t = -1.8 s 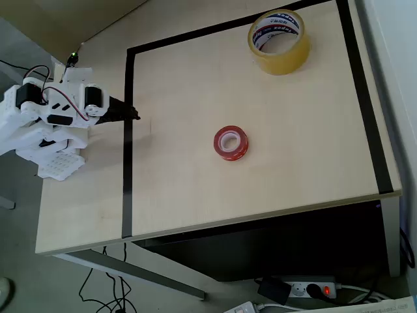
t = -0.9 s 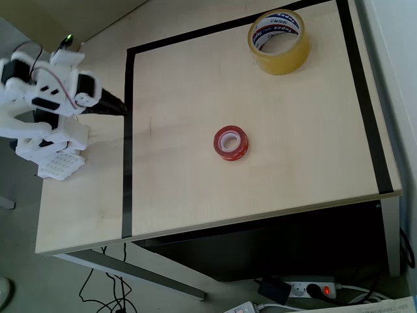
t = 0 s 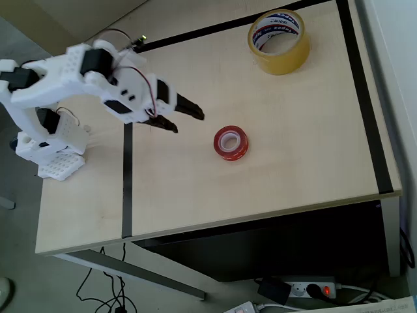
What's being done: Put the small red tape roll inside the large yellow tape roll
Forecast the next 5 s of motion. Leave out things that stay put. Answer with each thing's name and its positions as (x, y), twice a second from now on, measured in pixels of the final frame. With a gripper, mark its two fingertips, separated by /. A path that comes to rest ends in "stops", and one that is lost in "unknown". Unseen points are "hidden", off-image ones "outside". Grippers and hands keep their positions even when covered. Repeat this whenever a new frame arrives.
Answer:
small red tape roll: (231, 143) (225, 144) stops
gripper: (179, 130)/(202, 121) (193, 143)/(222, 136) (203, 151)/(222, 147) (206, 147)/(212, 146) (204, 134)/(224, 127) (210, 95)/(227, 81) (224, 78)/(239, 62) (193, 99)/(214, 85) (178, 126)/(207, 115) (183, 146)/(217, 140) (191, 148)/(226, 141)

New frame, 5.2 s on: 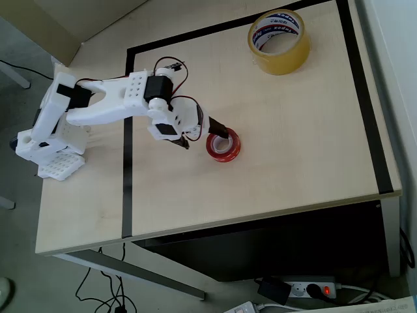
small red tape roll: (223, 145) (223, 145) (223, 144) (225, 143) (222, 143) (210, 126) (201, 25) (239, 17) (250, 15) (260, 28) (270, 41)
gripper: (189, 148)/(224, 142) (175, 153)/(210, 150) (182, 156)/(216, 153) (179, 140)/(214, 133) (189, 151)/(222, 146) (199, 147)/(205, 146) (201, 44)/(204, 38) (239, 34)/(242, 29) (250, 31)/(252, 26) (251, 45)/(259, 31) (220, 74)/(220, 73)

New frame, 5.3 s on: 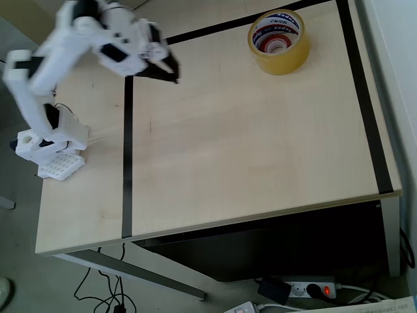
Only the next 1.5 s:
gripper: (179, 80)/(179, 80) (142, 106)/(142, 105) (130, 122)/(130, 122) unknown

